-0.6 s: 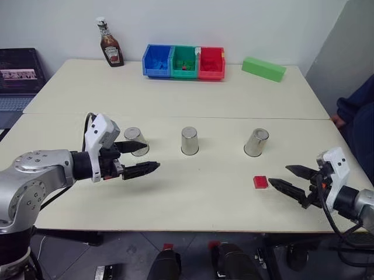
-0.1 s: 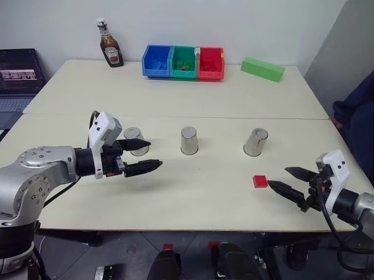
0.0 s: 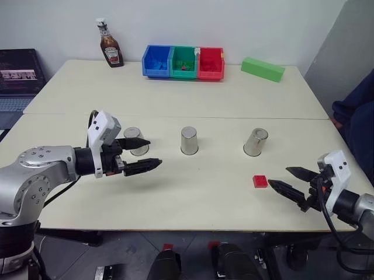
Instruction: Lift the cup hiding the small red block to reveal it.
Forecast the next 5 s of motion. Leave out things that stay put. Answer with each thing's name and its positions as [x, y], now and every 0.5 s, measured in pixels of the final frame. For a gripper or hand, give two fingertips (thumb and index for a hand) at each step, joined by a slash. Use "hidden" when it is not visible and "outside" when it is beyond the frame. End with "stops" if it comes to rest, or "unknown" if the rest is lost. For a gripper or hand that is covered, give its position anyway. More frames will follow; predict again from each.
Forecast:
steel cup: [256, 142] [260, 149] [265, 156] [268, 167] [261, 144] [255, 143] [222, 142] [196, 142] stops
steel cup: [189, 141] [189, 141] [189, 141] [189, 141] [189, 141] [197, 141] [234, 141] [261, 141] [260, 142] stops
left gripper: [151, 142]/[162, 161] [148, 144]/[160, 162] [145, 145]/[158, 163] [144, 146]/[157, 164] [143, 144]/[157, 162] [144, 143]/[157, 161] [142, 143]/[156, 161] [141, 144]/[155, 162] [141, 145]/[157, 163] [141, 146]/[158, 164] [144, 148]/[163, 167]
right gripper: [286, 168]/[268, 180] [285, 166]/[267, 178] [285, 164]/[266, 175] [284, 162]/[266, 174] [282, 160]/[264, 171] [281, 159]/[262, 170] [279, 157]/[260, 168] [276, 156]/[257, 167] [250, 151]/[233, 163] [224, 146]/[208, 158] [206, 137]/[190, 148]
hand on the left: [331, 119]/[338, 129] [311, 137]/[306, 145] [291, 154]/[274, 160] [280, 169]/[255, 175] [271, 149]/[249, 152] [265, 148]/[242, 151] [230, 150]/[211, 149] [202, 151]/[186, 149] [259, 142]/[251, 143] [316, 132]/[316, 138] [337, 128]/[341, 136]
hand on the right: outside outside outside outside outside [194, 103]/[192, 120] [234, 121]/[228, 134] [265, 137]/[254, 146] outside outside outside

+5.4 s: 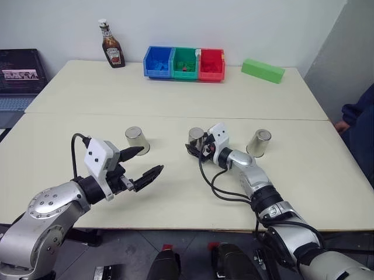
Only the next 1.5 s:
steel cup: [196, 142] [198, 139] [214, 135] [214, 147]
left gripper: [144, 148]/[164, 166] [146, 147]/[165, 166] [150, 150]/[168, 169] [152, 147]/[169, 166]
right gripper: [201, 135]/[185, 145] [203, 132]/[187, 140] [221, 128]/[202, 136] [221, 139]/[202, 148]

